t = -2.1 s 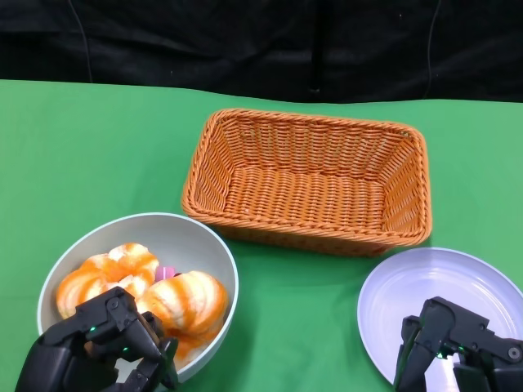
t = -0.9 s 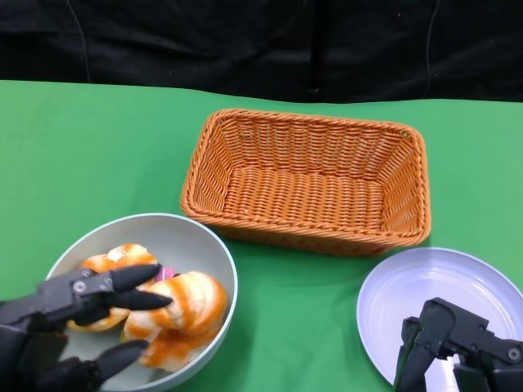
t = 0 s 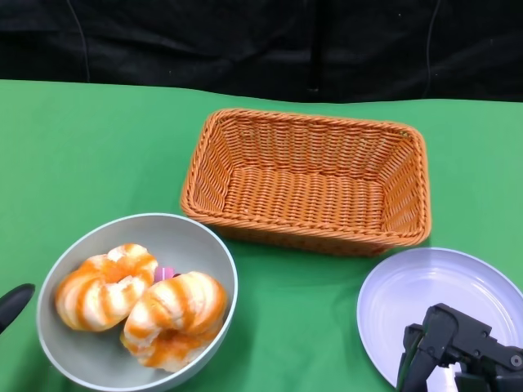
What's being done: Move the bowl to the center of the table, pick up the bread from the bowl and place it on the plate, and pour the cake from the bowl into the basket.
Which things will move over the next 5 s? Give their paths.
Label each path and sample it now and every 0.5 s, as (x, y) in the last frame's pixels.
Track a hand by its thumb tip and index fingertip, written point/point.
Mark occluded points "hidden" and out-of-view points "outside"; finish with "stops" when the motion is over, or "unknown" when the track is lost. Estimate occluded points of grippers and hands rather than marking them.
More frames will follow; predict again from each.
pale blue bowl: (137, 303) (137, 303) (138, 303) (199, 305) (239, 310) (274, 313) (284, 314) (282, 313) (277, 310) stops
flat ring-shaped bread: (174, 321) (174, 321) (175, 322) (237, 326) (279, 330) (313, 337) (323, 340) (320, 333) (311, 311) (358, 296) (403, 307)
plump orange-striped bread: (106, 287) (106, 287) (107, 287) (164, 289) (203, 297) (239, 298) (249, 299) (247, 297) (241, 295) stops
yellow cake slice: hidden hidden hidden (204, 343) (246, 348) (278, 352) (287, 352) (286, 351) (282, 348) stops
salmon-pink cake slice: hidden hidden hidden (226, 309) (265, 314) (298, 320) (307, 322) hidden (302, 318) stops
bright pink cake slice: (161, 283) (161, 283) (162, 284) (209, 285) (247, 290) (281, 293) (291, 295) (289, 294) (284, 292) stops
left robot hand: (32, 287)/(0, 233) (38, 296)/(4, 226) (69, 298)/(51, 266) (112, 291)/(107, 266) (150, 301)/(147, 278) (187, 301)/(183, 273) (198, 305)/(191, 267) (191, 309)/(184, 256) (186, 313)/(177, 246) (179, 314)/(171, 245) (179, 317)/(173, 248)
right robot hand: (422, 390)/(403, 390) (422, 390)/(404, 390) (422, 390)/(404, 390) (422, 390)/(404, 390) (409, 388)/(394, 361) (341, 367)/(325, 276) (317, 377)/(285, 273) (323, 363)/(286, 296) (325, 330)/(299, 294) (381, 313)/(366, 274) (417, 323)/(399, 283)

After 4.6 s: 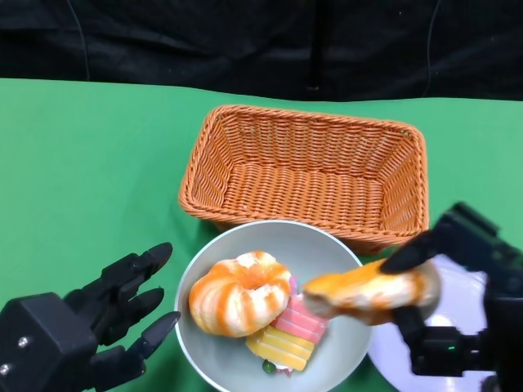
flat ring-shaped bread: (370, 293) (411, 311) (451, 328) (439, 320) (427, 313) stops
plump orange-striped bread: (240, 294) (240, 294) (240, 294) (240, 294) (240, 294) (240, 294) (240, 293) (241, 289) (246, 285) (256, 284) (293, 285)
salmon-pink cake slice: (302, 318) (302, 318) (302, 318) (302, 318) (302, 318) (302, 318) (302, 318) hidden hidden (311, 326) (315, 326)
left robot hand: (178, 314)/(170, 246) (180, 317)/(173, 249) (181, 320)/(177, 252) (182, 323)/(178, 255) (183, 325)/(179, 258) (186, 325)/(182, 258) (189, 324)/(183, 257) (190, 325)/(177, 253) (192, 326)/(173, 252) (193, 326)/(175, 254) (194, 328)/(176, 257)
right robot hand: (395, 310)/(382, 269) (422, 326)/(403, 287) (449, 342)/(425, 305) (418, 328)/(417, 252) (386, 313)/(409, 199) (324, 340)/(320, 223) (267, 367)/(231, 259) (255, 354)/(220, 259) (251, 341)/(219, 263) (260, 326)/(235, 272) (300, 319)/(274, 273)

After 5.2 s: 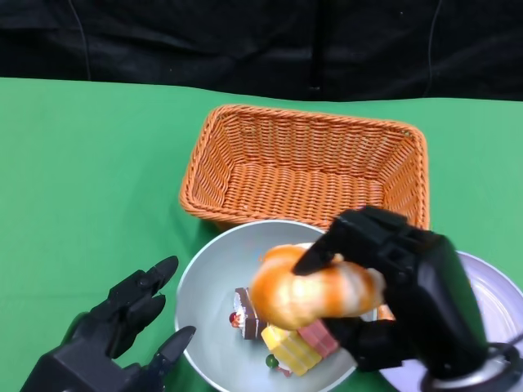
flat ring-shaped bread: (424, 311) (424, 311) (424, 311) (423, 309) (416, 294) (412, 284) stops
plump orange-striped bread: (315, 287) (398, 280) (445, 278) (461, 288) (452, 303) (449, 315) (451, 320) stops
lavender plate: (447, 329) (447, 329) (447, 329) (446, 327) (440, 314) (437, 305) stops
left robot hand: (194, 329)/(176, 259) (199, 330)/(185, 260) (198, 331)/(184, 261) (197, 332)/(184, 263) (196, 334)/(183, 263) (196, 335)/(181, 262) (185, 340)/(181, 249) (175, 353)/(196, 261) (170, 369)/(222, 295) (169, 379)/(242, 324) (188, 370)/(237, 338)
right robot hand: (324, 318)/(295, 271) (404, 310)/(376, 259) (446, 309)/(423, 260) (456, 324)/(438, 270) (438, 369)/(414, 290) (423, 390)/(405, 284) (410, 382)/(407, 257) (407, 367)/(409, 250) (411, 353)/(413, 255) (415, 341)/(416, 259) (414, 341)/(419, 257)

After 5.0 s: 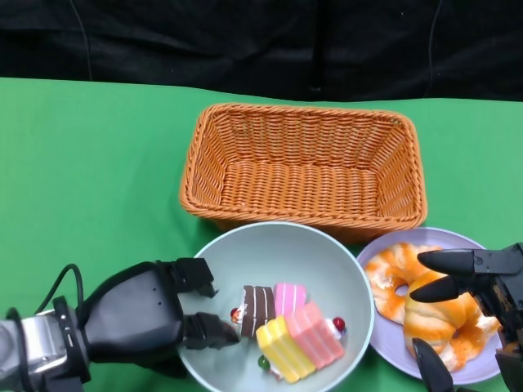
pale blue bowl: (275, 312) (263, 286) (270, 275) (296, 178) (321, 147) (320, 128) (291, 131) (261, 133) (252, 135) (266, 142) (268, 192)
yellow cake slice: (285, 350) (285, 315) (297, 305) (313, 177) (299, 136) hidden hidden hidden hidden hidden (249, 182)
salmon-pink cake slice: (315, 335) (312, 291) (322, 276) (331, 150) hidden (257, 158) hidden hidden hidden hidden (255, 162)
bright pink cake slice: (290, 301) (273, 267) (279, 258) (291, 176) hidden hidden hidden hidden hidden hidden hidden
chocolate cake slice: (256, 311) (243, 288) (249, 283) (275, 200) hidden hidden hidden hidden (305, 202) (305, 202) hidden
left robot hand: (188, 370)/(237, 338) (204, 372)/(215, 359) (212, 367)/(222, 345) (259, 272)/(255, 214) (293, 214)/(287, 143) (305, 176)/(282, 118) (266, 156)/(255, 126) (228, 137)/(228, 134) (217, 132)/(216, 136) (238, 167)/(223, 139) (243, 258)/(238, 192)
right robot hand: (414, 341)/(419, 257) (413, 344)/(420, 261) (410, 344)/(418, 261) (398, 354)/(403, 275) (398, 359)/(405, 283) (396, 359)/(405, 285) (394, 362)/(403, 287) (391, 364)/(402, 289) stops

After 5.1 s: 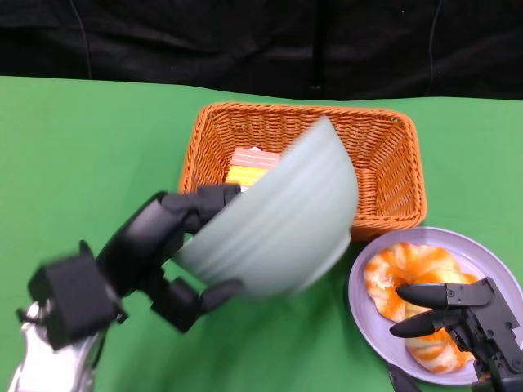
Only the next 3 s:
pale blue bowl: (267, 214) (259, 280) (239, 291) (224, 294) stops
left robot hand: (242, 286)/(244, 212) (201, 354)/(226, 318) (175, 369)/(195, 360) (160, 382)/(226, 347) (171, 359)/(248, 293) (187, 319)/(209, 276) (167, 343)/(192, 335)
right robot hand: (389, 367)/(398, 291) (390, 365)/(398, 291) (385, 364)/(393, 289) (378, 353)/(384, 276) (363, 355)/(361, 281) (368, 366)/(355, 316) (392, 385)/(376, 370)

